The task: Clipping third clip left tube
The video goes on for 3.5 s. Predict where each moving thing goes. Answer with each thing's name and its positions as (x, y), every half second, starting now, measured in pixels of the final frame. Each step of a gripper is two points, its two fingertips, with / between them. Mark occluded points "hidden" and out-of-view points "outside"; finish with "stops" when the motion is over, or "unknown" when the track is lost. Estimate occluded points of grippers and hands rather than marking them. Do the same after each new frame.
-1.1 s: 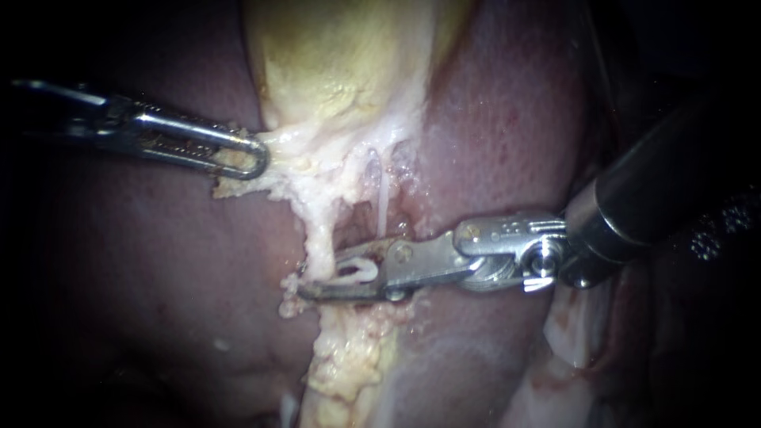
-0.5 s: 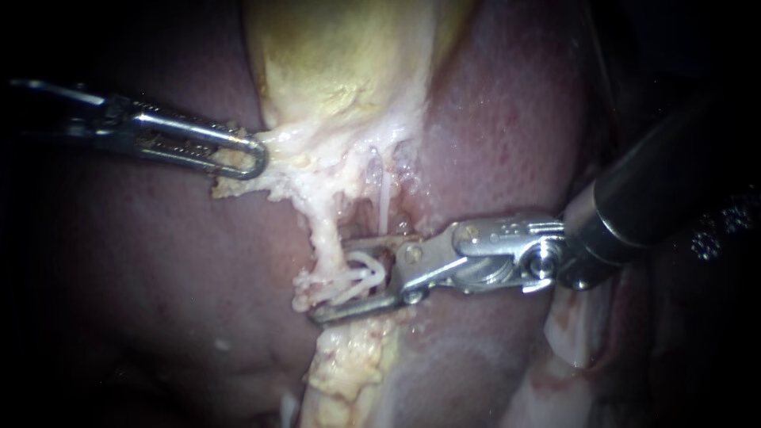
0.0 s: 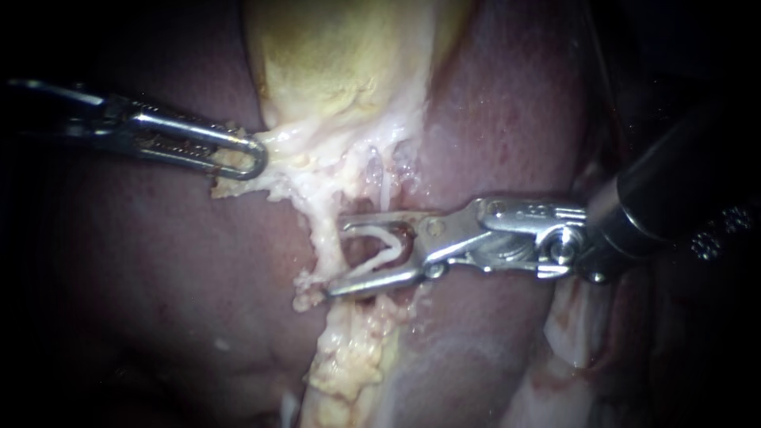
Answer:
white surgical clip: (366, 252) (343, 253) (320, 255) (302, 255) (302, 252) (303, 248) (297, 249) (290, 250)
pale duct with fatty tissue: (326, 238) (319, 237) (313, 235) (308, 234) (305, 231) (303, 230) stops
left gripper: (266, 157)/(260, 166) (263, 153)/(257, 163) (260, 149)/(254, 160) (257, 145)/(251, 156) (251, 138)/(245, 149) stops
right gripper: (339, 222)/(326, 292) (311, 227)/(304, 292) (284, 231)/(282, 291) (260, 234)/(263, 290) (256, 230)/(257, 290) (255, 224)/(256, 282) (248, 233)/(250, 269) (241, 243)/(244, 256)

